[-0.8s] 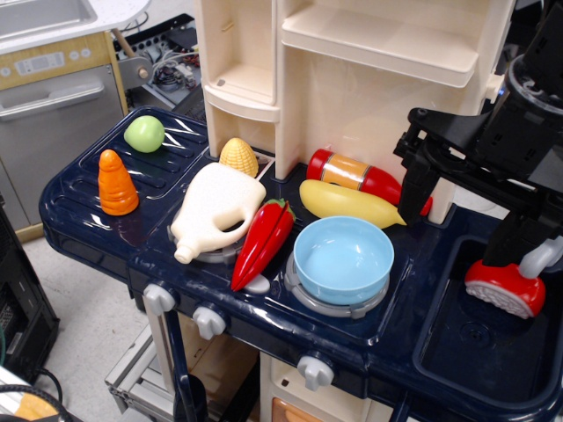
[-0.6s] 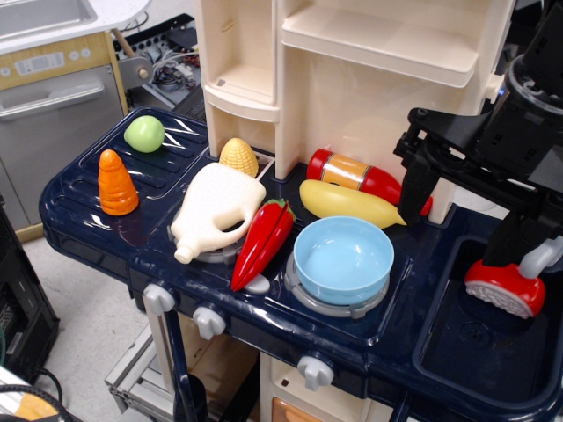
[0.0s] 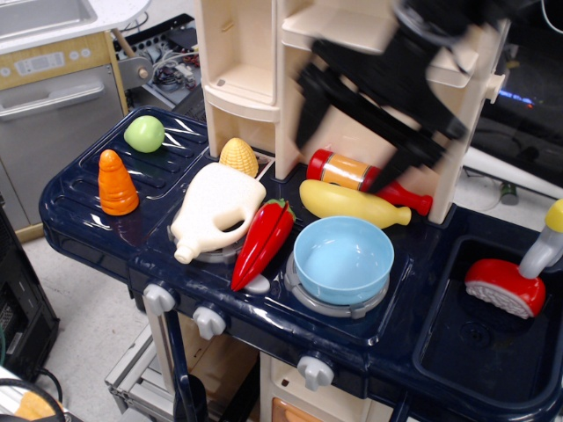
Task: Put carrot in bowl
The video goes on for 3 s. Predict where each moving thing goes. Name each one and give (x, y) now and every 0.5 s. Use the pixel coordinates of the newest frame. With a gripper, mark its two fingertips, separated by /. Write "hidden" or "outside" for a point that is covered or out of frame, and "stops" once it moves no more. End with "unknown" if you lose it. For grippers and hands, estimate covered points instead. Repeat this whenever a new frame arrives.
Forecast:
orange toy carrot: (116, 186) (116, 186) (116, 186) (116, 186) (116, 186) (137, 166) (158, 147)
black robot gripper: (300, 146)/(371, 192) (180, 101)/(232, 149) (112, 113)/(156, 156) (78, 128)/(118, 165) (88, 148)/(125, 183) (114, 136)/(148, 165) (141, 124)/(171, 147)

